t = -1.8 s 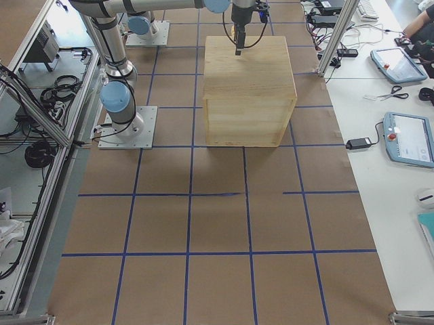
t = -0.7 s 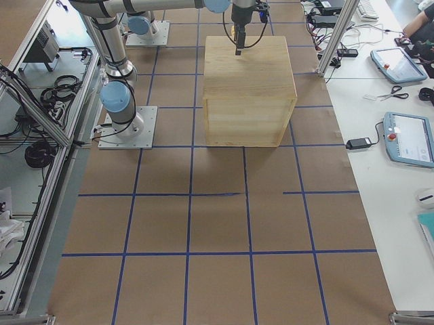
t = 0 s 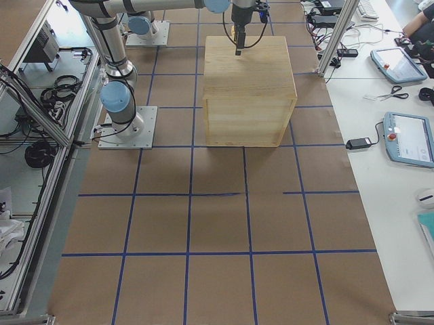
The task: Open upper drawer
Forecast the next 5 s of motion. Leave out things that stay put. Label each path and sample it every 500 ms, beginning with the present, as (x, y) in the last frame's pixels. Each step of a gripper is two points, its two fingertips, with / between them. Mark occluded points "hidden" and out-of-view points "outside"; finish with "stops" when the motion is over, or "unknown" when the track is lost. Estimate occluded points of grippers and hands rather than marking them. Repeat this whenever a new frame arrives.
robot's left gripper: outside outside outside outside outside/(238, 7) (239, 18)/(240, 25) (240, 29)/(241, 35) (240, 34)/(240, 40) (239, 37)/(239, 43) (240, 41)/(240, 47) (241, 41)/(240, 47)

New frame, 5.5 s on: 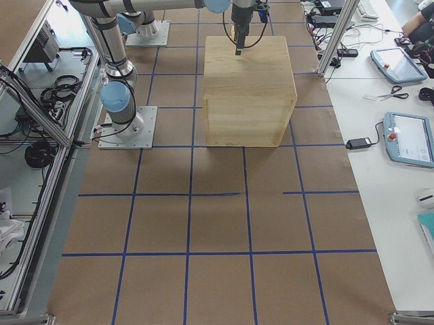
wooden upper drawer: hidden hidden hidden (246, 58) (246, 55) (246, 51) stops
robot's left gripper: (242, 37)/(242, 45) (242, 33)/(242, 41) (243, 32)/(242, 40) (243, 30)/(242, 39) (244, 25)/(243, 34) (244, 20)/(243, 30) (245, 16)/(243, 25) (246, 16)/(244, 25) (246, 20)/(244, 28) stops

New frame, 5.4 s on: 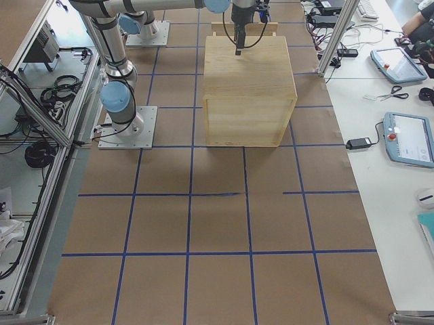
robot's left gripper: (247, 20)/(245, 29) (246, 19)/(244, 28) (245, 18)/(243, 27) (245, 16)/(243, 26) (245, 13)/(243, 22) (245, 11)/(242, 20) outside/(237, 9) outside outside outside outside

